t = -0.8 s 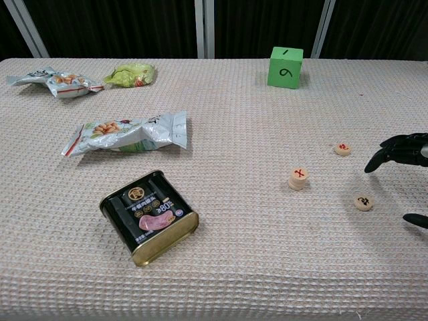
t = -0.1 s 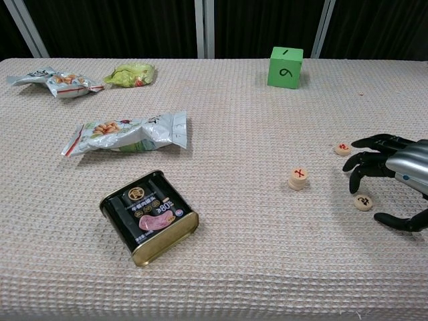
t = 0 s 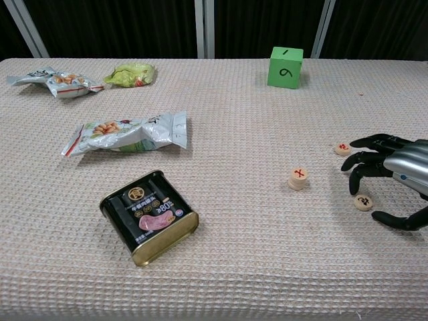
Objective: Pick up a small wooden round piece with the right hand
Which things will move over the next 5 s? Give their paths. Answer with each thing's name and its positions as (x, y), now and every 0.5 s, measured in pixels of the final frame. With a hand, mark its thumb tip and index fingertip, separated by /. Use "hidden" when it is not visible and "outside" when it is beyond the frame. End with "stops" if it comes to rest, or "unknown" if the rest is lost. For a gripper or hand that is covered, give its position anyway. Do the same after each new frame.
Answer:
wooden round piece with black character: (363, 203) (362, 187) (328, 176) (304, 170) (300, 171) stops
wooden round piece with red character: (342, 149) (342, 149) (342, 149) (342, 149) (342, 149) (342, 149) (342, 149) (342, 149) (339, 143) (323, 148) (307, 163)
right robot hand: (373, 214)/(353, 193) (368, 195)/(354, 179) (334, 184)/(321, 169) (310, 177)/(297, 164) (306, 178)/(292, 164) (310, 175)/(292, 160) (347, 160)/(330, 143) (354, 154)/(342, 139) (342, 150)/(333, 136) (328, 156)/(315, 141) (313, 172)/(298, 158)

